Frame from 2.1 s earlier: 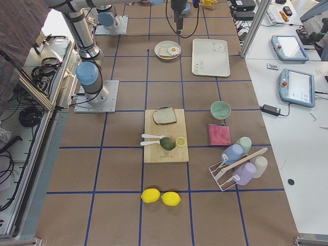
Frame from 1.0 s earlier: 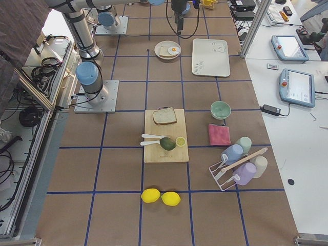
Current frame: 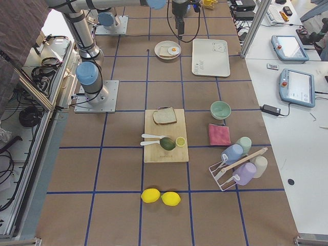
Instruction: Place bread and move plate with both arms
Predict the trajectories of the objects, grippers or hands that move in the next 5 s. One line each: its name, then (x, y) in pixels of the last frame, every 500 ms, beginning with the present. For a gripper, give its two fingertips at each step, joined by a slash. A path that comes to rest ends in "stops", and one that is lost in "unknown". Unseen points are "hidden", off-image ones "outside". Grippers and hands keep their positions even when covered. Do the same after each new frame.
robot's right gripper: (178, 29)/(180, 39) (179, 29)/(181, 39) (179, 30)/(181, 40) (179, 31)/(181, 40) (181, 42)/(183, 53) (178, 75)/(180, 89) (176, 101)/(178, 116) (172, 114)/(173, 124) (169, 115)/(170, 125) (168, 118)/(168, 123) (167, 122)/(167, 122)

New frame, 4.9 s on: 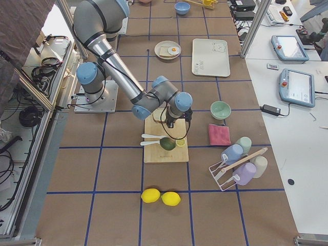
bread slice: (165, 116) (166, 111) (167, 105) (168, 83) (169, 55) (169, 43) (167, 47) stops
robot's left gripper: outside outside outside outside outside outside outside outside/(171, 0) outside/(171, 0) outside/(171, 3) (169, 4)/(171, 10)
robot's right gripper: (167, 122)/(167, 122) (167, 122)/(167, 123) (171, 110)/(171, 111) (180, 69)/(180, 70) (175, 41)/(175, 41) (172, 45)/(172, 46) (170, 47)/(170, 48) (170, 49)/(170, 50) (170, 48)/(171, 50) (179, 38)/(182, 49) (183, 29)/(188, 39)

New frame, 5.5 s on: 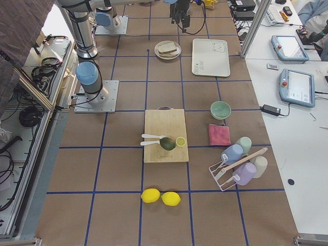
bread slice: (167, 48) (167, 48) (167, 48) (167, 48) (168, 47) (172, 41) (180, 37) (192, 36) (200, 43) (208, 51) (211, 53)
round cream plate: (168, 50) (168, 50) (168, 50) (168, 50) (168, 50) (173, 44) (180, 39) (193, 38) (201, 45) (209, 53) (212, 55)
robot's left gripper: (171, 21)/(173, 27) (169, 33)/(171, 38) (168, 39)/(169, 43) (167, 41)/(168, 45) (168, 43)/(168, 43) (173, 34)/(173, 35) (179, 28)/(179, 29) (195, 29)/(195, 29) (208, 37)/(208, 37) (212, 44)/(212, 44) (211, 41)/(211, 44)
robot's right gripper: (178, 23)/(184, 31) (177, 25)/(182, 34) (182, 24)/(186, 33) (183, 27)/(186, 37) (180, 26)/(182, 36) (180, 26)/(182, 36) (181, 28)/(183, 39) stops

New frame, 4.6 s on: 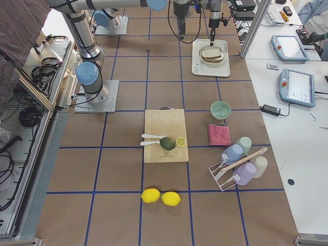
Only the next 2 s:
robot's left gripper: (212, 45)/(212, 45) (210, 37)/(210, 40) (204, 16)/(204, 21) (190, 0)/(191, 5) outside

